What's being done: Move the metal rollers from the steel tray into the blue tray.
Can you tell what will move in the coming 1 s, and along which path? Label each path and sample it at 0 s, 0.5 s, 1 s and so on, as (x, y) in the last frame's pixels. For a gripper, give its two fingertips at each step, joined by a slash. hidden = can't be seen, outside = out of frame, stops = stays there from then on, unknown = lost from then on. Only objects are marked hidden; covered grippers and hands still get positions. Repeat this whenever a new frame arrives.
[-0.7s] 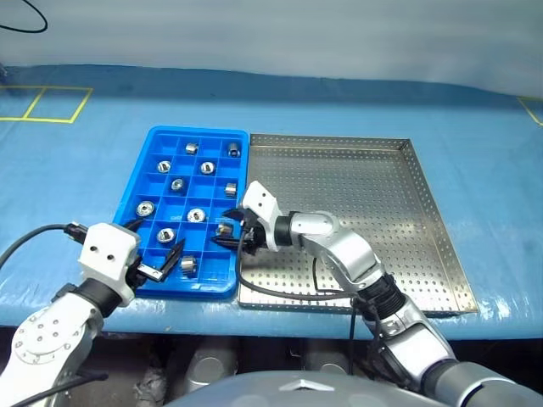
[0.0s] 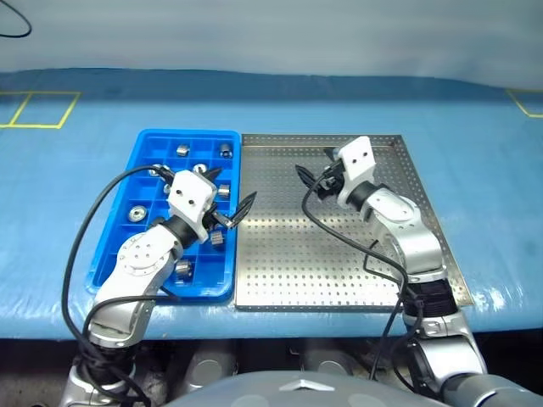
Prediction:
left gripper: (221, 168)/(257, 192) (256, 166)/(285, 193) (258, 182)/(284, 211)
right gripper: (295, 165)/(324, 149) (327, 191)/(360, 171) (311, 202)/(339, 178)

